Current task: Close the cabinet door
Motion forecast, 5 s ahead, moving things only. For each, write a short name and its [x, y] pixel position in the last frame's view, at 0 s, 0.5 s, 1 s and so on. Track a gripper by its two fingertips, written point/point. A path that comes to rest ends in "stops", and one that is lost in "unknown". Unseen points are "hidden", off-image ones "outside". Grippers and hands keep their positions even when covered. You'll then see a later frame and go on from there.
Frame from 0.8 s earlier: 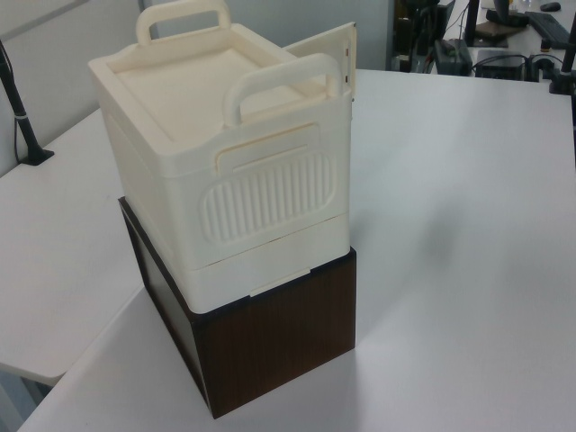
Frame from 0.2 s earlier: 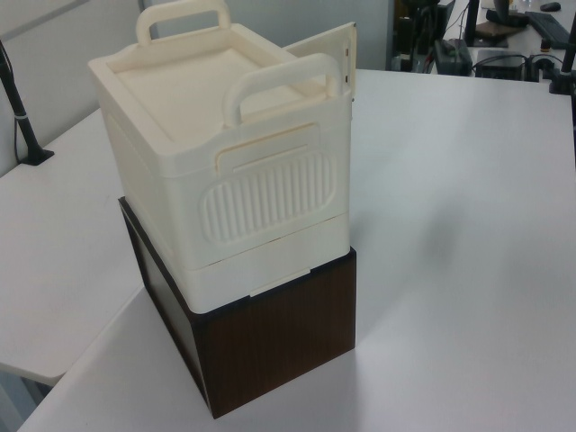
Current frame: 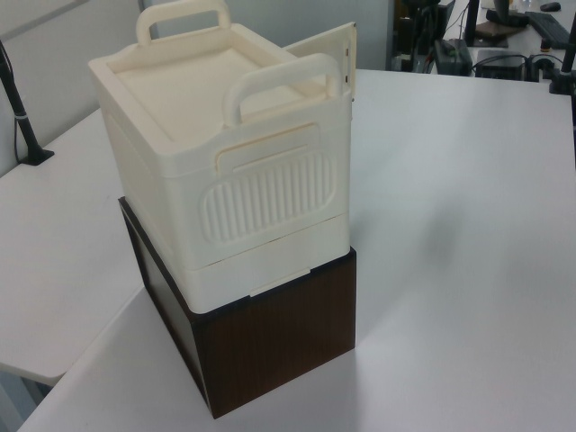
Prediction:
cream plastic cabinet door: [319, 75] [319, 75] [319, 75] [319, 75] [319, 75] [333, 87] [344, 100] [345, 109] hidden hidden hidden
gripper: [421, 58]/[407, 74] [416, 69]/[413, 73] [406, 53]/[406, 54] [361, 8]/[361, 8] [327, 20]/[327, 20] [326, 42]/[325, 42] [336, 52]/[336, 52] [339, 82]/[338, 82] [341, 83]/[341, 83] [378, 78]/[377, 78] [419, 62]/[417, 64]

